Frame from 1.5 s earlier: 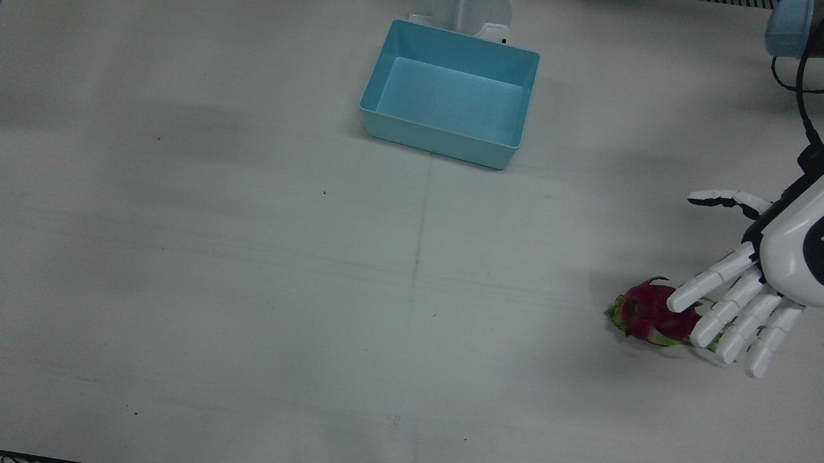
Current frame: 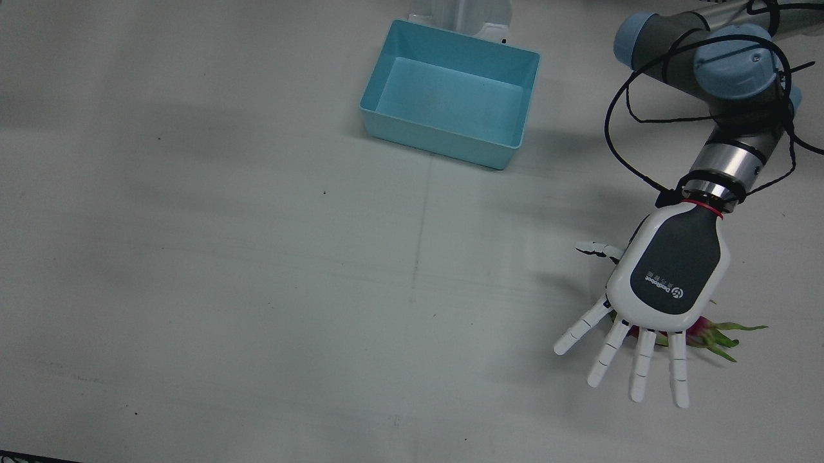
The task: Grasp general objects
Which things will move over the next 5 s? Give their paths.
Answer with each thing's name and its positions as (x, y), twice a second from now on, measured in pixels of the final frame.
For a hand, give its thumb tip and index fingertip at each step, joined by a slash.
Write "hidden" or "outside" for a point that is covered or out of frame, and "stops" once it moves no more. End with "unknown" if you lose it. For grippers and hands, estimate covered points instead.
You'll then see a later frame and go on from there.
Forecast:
white five-fingered robot hand: (577, 247)/(558, 351) (606, 256)/(591, 356) (635, 264)/(625, 360) (644, 270)/(635, 366) (646, 273)/(636, 370) (649, 267)/(634, 369) (648, 266)/(638, 368) (648, 265)/(642, 367) (648, 264)/(646, 366) (653, 264)/(663, 353) (645, 270)/(669, 347)

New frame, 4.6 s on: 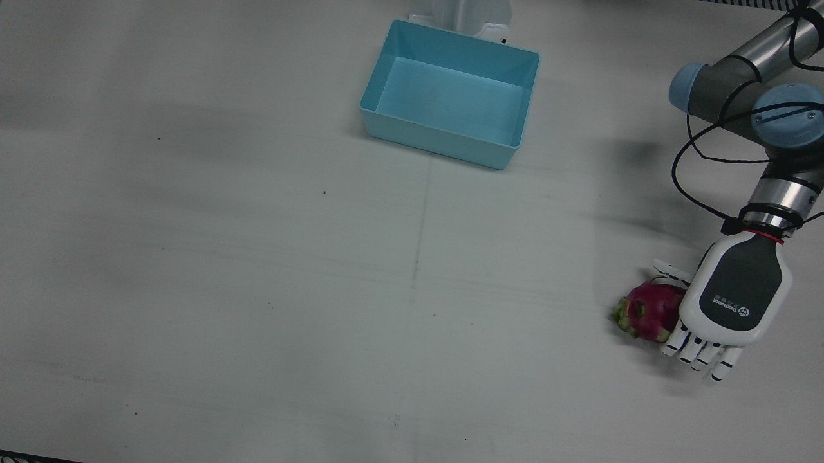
pink dragon fruit: (669, 315) (670, 309) (664, 300) (624, 272) (581, 239) (517, 169) (453, 99) (412, 53) (429, 67) (447, 81) (445, 92)
white five-fingered robot hand: (654, 264)/(666, 351) (643, 271)/(670, 346) (630, 271)/(665, 338) (599, 237)/(618, 311) (565, 199)/(567, 279) (508, 128)/(497, 211) (451, 57)/(427, 143) (419, 6)/(381, 95) (447, 4)/(393, 94) (475, 3)/(405, 93) (481, 35)/(402, 137)

